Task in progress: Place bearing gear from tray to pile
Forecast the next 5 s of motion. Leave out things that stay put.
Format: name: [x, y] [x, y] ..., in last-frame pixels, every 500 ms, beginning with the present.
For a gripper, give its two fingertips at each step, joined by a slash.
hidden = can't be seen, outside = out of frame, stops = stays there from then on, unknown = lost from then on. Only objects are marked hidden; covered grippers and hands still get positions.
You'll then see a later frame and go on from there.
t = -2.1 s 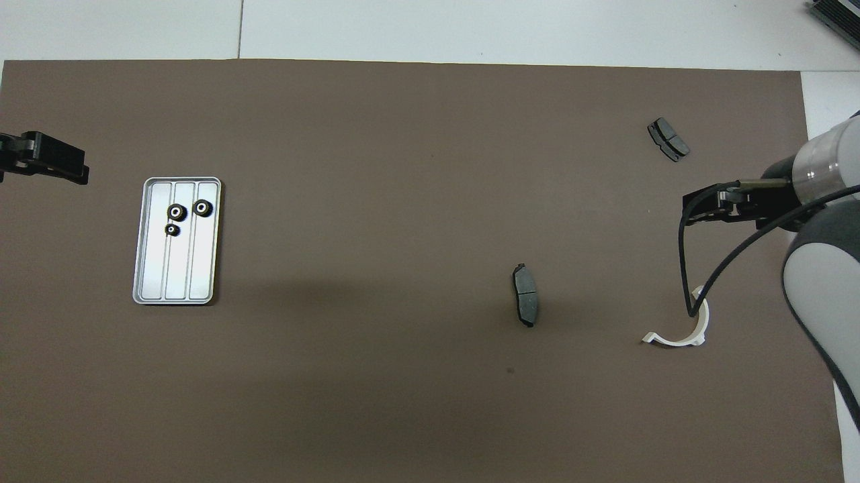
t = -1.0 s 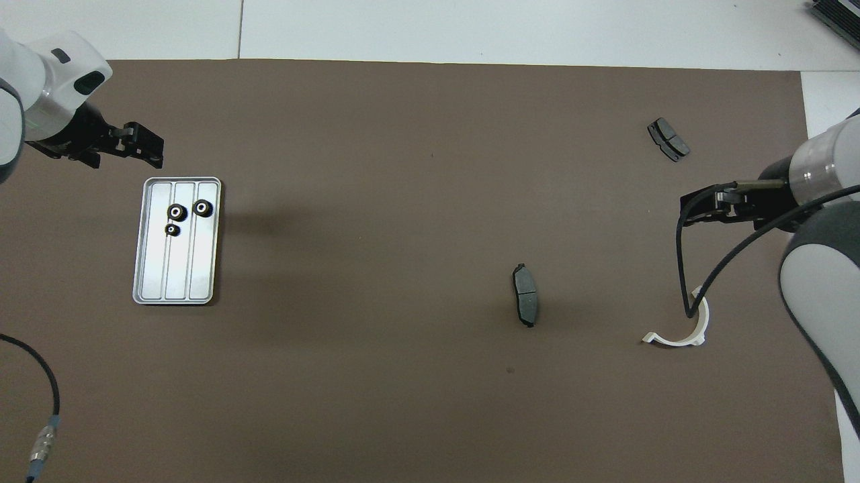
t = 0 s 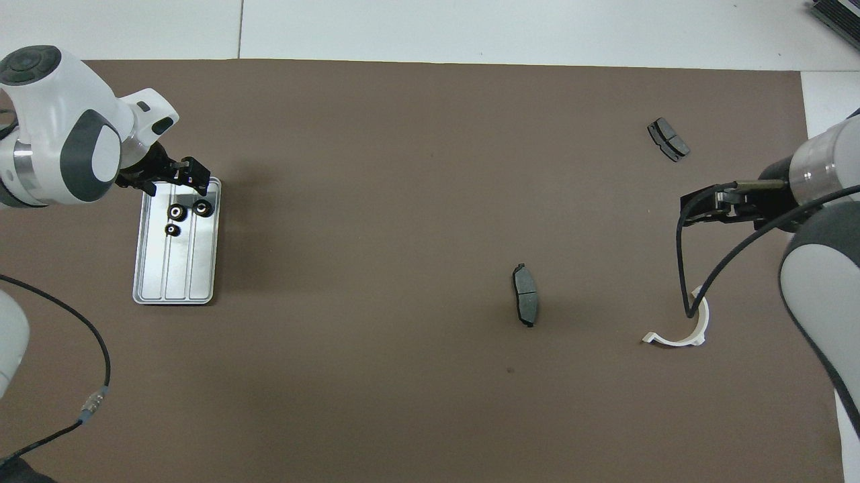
black bearing gear: [203, 208] [203, 208] [203, 208] [203, 208] [203, 208] [202, 209] [198, 210] [194, 202] [210, 183] [236, 172] hidden
robot's left gripper: [201, 189]/[154, 190] [201, 191]/[163, 192] [202, 184]/[165, 197] [203, 179]/[172, 203] [209, 189]/[182, 217] [209, 203]/[184, 228] [209, 204]/[194, 220] [205, 201]/[194, 214] [235, 167]/[222, 181] [360, 199]/[347, 213] [415, 232]/[403, 244]

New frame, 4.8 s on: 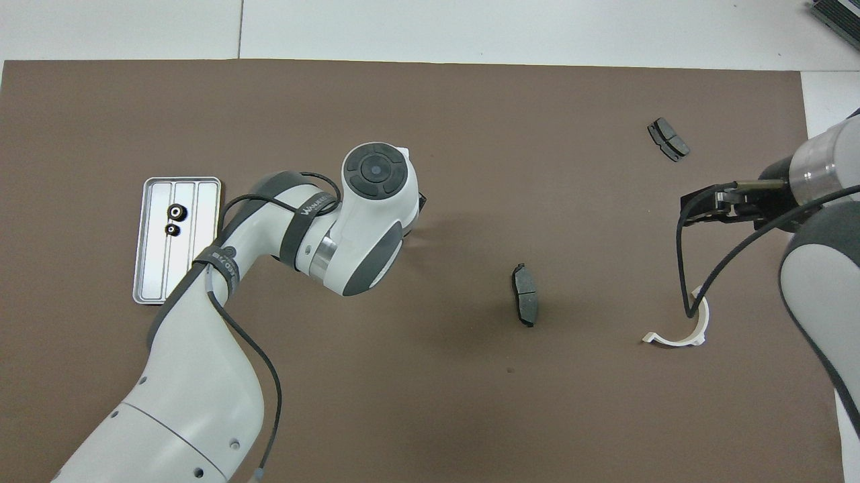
black bearing gear: [177, 212] [177, 212] [177, 212] [177, 212] [177, 212] [177, 212] [177, 212] [177, 212] [177, 212] [177, 211] [183, 195]
robot's left gripper: [400, 224]/[388, 237] [428, 231]/[411, 248] [409, 191]/[383, 222] [284, 148]/[252, 176] [209, 161]/[170, 173] [193, 179]/[158, 179] [198, 198]/[168, 196] [195, 206]/[164, 204] [192, 210]/[162, 208] [185, 211]/[167, 210] [183, 193]/[165, 193]
robot's right gripper: [756, 221]/[687, 218] [756, 221]/[687, 218] [739, 224]/[670, 223] [622, 222]/[560, 219] [528, 225]/[475, 219] [472, 237]/[423, 232] [435, 238]/[396, 235] [431, 242]/[401, 239] [426, 241]/[409, 239] [474, 215]/[457, 212] [562, 224]/[545, 223]

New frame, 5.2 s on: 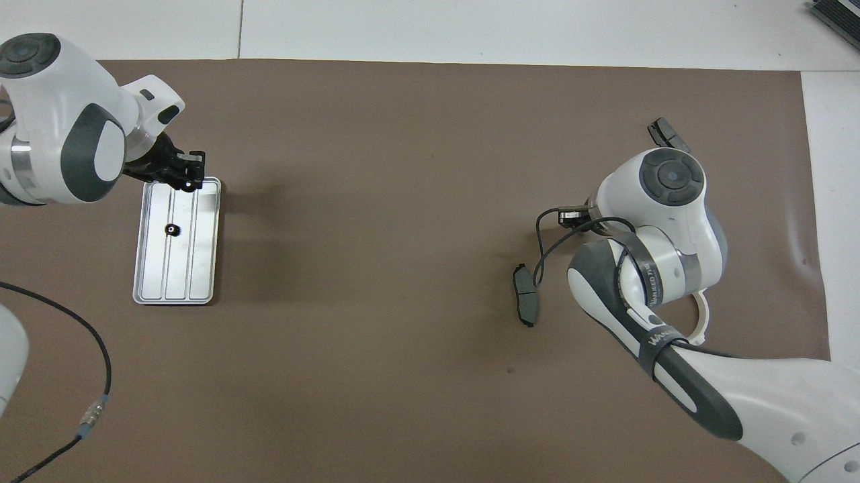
black bearing gear: [187, 182] [261, 193] [320, 208] hidden [398, 223] [398, 223] [398, 223] [398, 223] hidden hidden hidden
robot's left gripper: [197, 182]/[178, 183] [302, 197]/[283, 202] [392, 204]/[375, 213] [414, 205]/[377, 223] [378, 172]/[335, 197] [264, 158]/[210, 179] [199, 173]/[146, 182] [177, 187]/[128, 191] [193, 202]/[152, 205] [194, 215]/[158, 217] [183, 214]/[148, 217]
robot's right gripper: [594, 225]/[577, 224] [653, 241]/[636, 241] [687, 248]/[666, 248] [700, 232]/[651, 232] [605, 219]/[556, 214] [513, 205]/[467, 193] [452, 206]/[407, 192] [432, 216]/[390, 205] [424, 220]/[395, 214] [415, 216]/[389, 211] [414, 220]/[389, 214]

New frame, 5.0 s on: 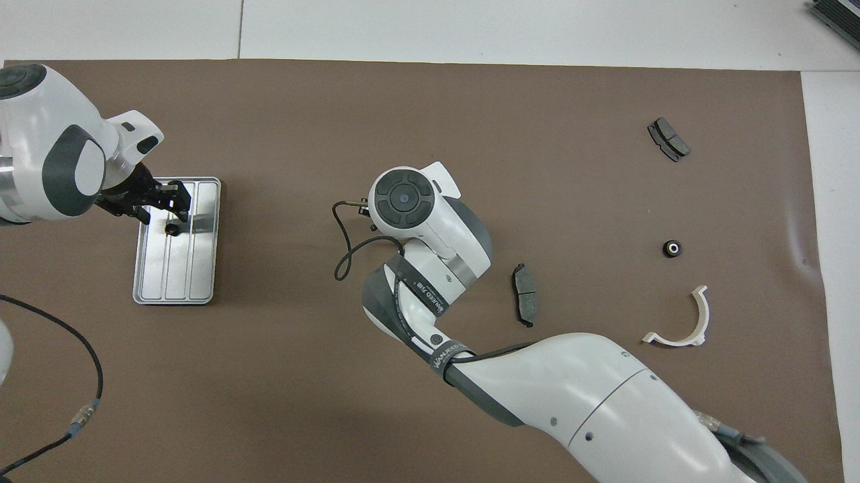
robot's left gripper: [183, 214]/[148, 217] [169, 220]/[132, 223] [173, 235]/[136, 238] [187, 227]/[152, 230] [190, 226]/[156, 228] [186, 227]/[161, 228] [178, 228]/[161, 229] [174, 228]/[162, 229] [170, 214]/[158, 215] [253, 204]/[240, 208] [380, 246]/[368, 252]
robot's right gripper: [414, 220]/[389, 214] [410, 219]/[394, 216] [448, 200]/[432, 196] [535, 225]/[518, 222] [600, 247]/[583, 247] [644, 262]/[627, 263] [636, 267]/[620, 268] [610, 270]/[592, 271] [637, 248]/[590, 248] [700, 210]/[640, 207] [744, 197]/[676, 192]

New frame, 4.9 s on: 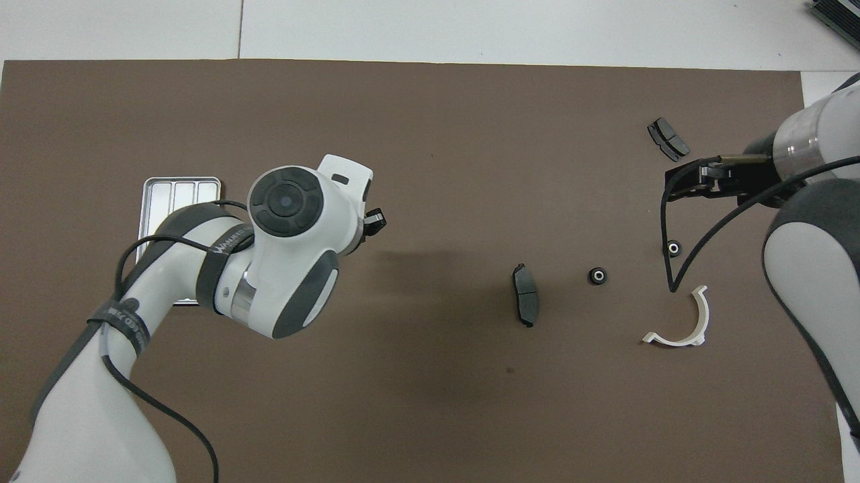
robot's left gripper: [354, 232]/[342, 238] [412, 262]/[398, 269] [422, 240]/[391, 257] [332, 182]/[297, 200] [202, 170]/[154, 180] [150, 181]/[82, 189] [149, 183]/[81, 190] [146, 189]/[78, 195] [142, 192]/[74, 198] [141, 209]/[73, 214] [148, 214]/[81, 220]
robot's right gripper: [738, 197]/[671, 193] [755, 199]/[686, 194] [750, 202]/[681, 198] [749, 208]/[679, 204] [710, 208]/[644, 203] [561, 224]/[506, 215] [484, 248]/[434, 237] [442, 264]/[398, 256] [423, 266]/[414, 264] [428, 270]/[409, 266] [427, 274]/[412, 272]

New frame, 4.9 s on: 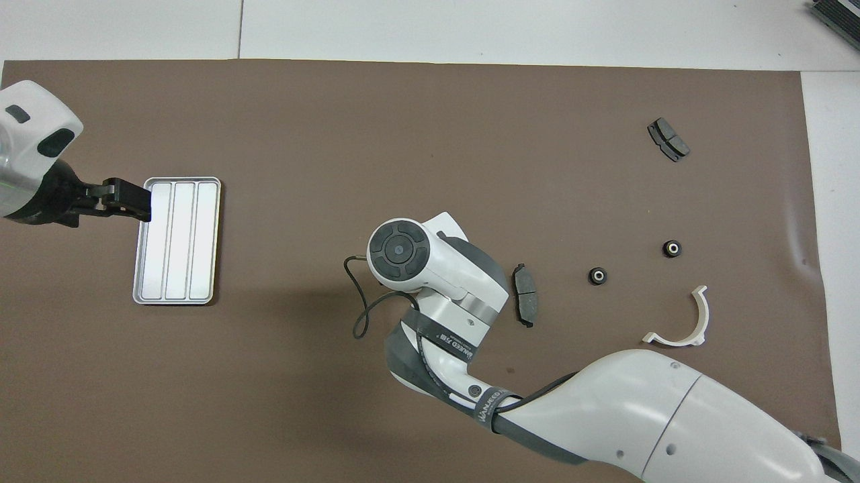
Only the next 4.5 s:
robot's left gripper: [147, 214]/[80, 219] [147, 215]/[80, 221] [149, 217]/[83, 223] [150, 218]/[84, 224] [151, 218]/[86, 223] [158, 213]/[95, 219] [177, 215]/[120, 221] [139, 207]/[73, 214] [88, 192]/[10, 200] [98, 192]/[21, 200]
robot's right gripper: [429, 275]/[410, 272] [448, 247]/[436, 244] [538, 213]/[526, 211] [608, 208]/[597, 207] [652, 195]/[614, 190] [702, 176]/[649, 169] [788, 187]/[722, 178] [801, 214]/[732, 205] [788, 214]/[717, 208] [787, 219]/[716, 214]

